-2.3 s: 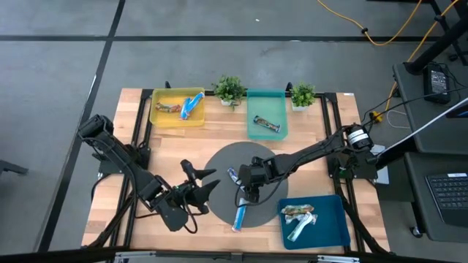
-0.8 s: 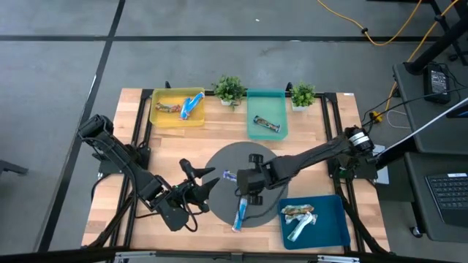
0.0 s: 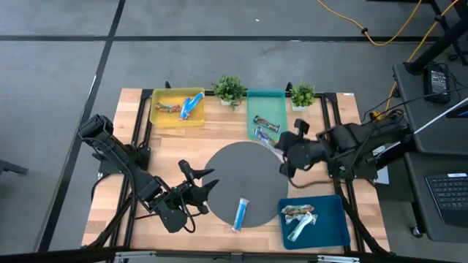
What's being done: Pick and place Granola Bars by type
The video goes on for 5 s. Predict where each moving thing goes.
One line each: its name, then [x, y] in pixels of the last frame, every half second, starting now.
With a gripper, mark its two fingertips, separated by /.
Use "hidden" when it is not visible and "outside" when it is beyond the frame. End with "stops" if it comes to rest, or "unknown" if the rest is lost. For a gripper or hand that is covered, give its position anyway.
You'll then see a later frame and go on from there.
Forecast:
silver and purple granola bar: [266, 138] [271, 112] [273, 97] hidden [267, 114] stops
robot's left gripper: [215, 169]/[218, 179] [215, 169]/[218, 178] [215, 169]/[218, 178] [216, 172]/[219, 181] [216, 173]/[219, 183] [216, 173]/[219, 183] [216, 173]/[219, 183] [217, 178]/[219, 188] stops
robot's right gripper: [276, 147]/[276, 146] [280, 119]/[280, 118] [276, 107]/[276, 107] [275, 106]/[275, 106] [268, 111]/[268, 111] [272, 117]/[273, 116] [270, 119]/[273, 115] [268, 123]/[272, 116] [264, 177]/[262, 168] [258, 204]/[251, 193] [251, 215]/[242, 205]

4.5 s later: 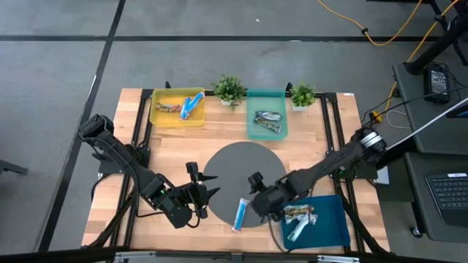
blue granola bar: [240, 215] [240, 215] [240, 215] [240, 215] [239, 213] [242, 201] [249, 183] [255, 164] [254, 170] [253, 175] [250, 175]
robot's left gripper: [218, 177]/[220, 187] [218, 177]/[219, 187] [218, 177]/[219, 187] [218, 177]/[219, 187] [218, 177]/[219, 187] [217, 174]/[219, 184] [220, 168]/[223, 178] [237, 168]/[239, 178] [241, 173]/[242, 187] [241, 170]/[243, 184] [243, 175]/[244, 189]
robot's right gripper: [258, 204]/[251, 193] [251, 215]/[242, 205] [247, 219]/[238, 210] [246, 216]/[238, 208] [241, 210]/[241, 210] [244, 196]/[244, 196] [254, 169]/[254, 169] [258, 164]/[258, 163] [256, 170]/[256, 170] [254, 175]/[254, 175] [252, 176]/[252, 176]

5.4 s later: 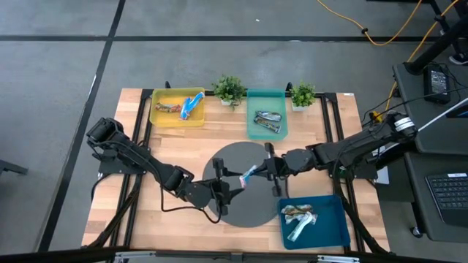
blue granola bar: [249, 175] [247, 177] [245, 178] [244, 180] [229, 170] [215, 155] [203, 132] [190, 110] stops
robot's left gripper: [243, 174]/[244, 188] [244, 175]/[245, 188] [244, 180]/[244, 183] [244, 181]/[244, 182] [239, 176]/[240, 177] [215, 145]/[215, 146] [194, 99]/[194, 100] [180, 89]/[180, 90] [186, 93]/[187, 94] [184, 92]/[187, 96] [180, 83]/[186, 94]
robot's right gripper: [250, 174]/[250, 174] [245, 177]/[244, 177] [244, 178]/[244, 176] [246, 185]/[244, 178] [257, 183]/[255, 171] [277, 173]/[277, 161] [286, 163]/[283, 150] [283, 158]/[280, 146] [282, 159]/[279, 147] [273, 163]/[270, 151] [271, 165]/[267, 154]

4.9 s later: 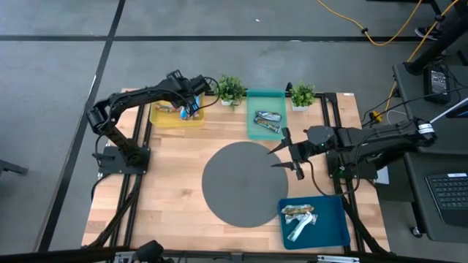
robot's left gripper: [181, 85]/[186, 95] [190, 83]/[197, 93] [205, 100]/[208, 108] [205, 128]/[205, 128] [199, 138]/[199, 139] [198, 135]/[198, 135] [192, 134]/[192, 134] [186, 140]/[186, 140] [184, 157]/[184, 157] [185, 152]/[185, 152] [185, 153]/[185, 153]
robot's right gripper: [271, 166]/[267, 154] [270, 164]/[267, 153] [277, 144]/[277, 133] [289, 143]/[289, 140] [289, 147]/[289, 147] stops

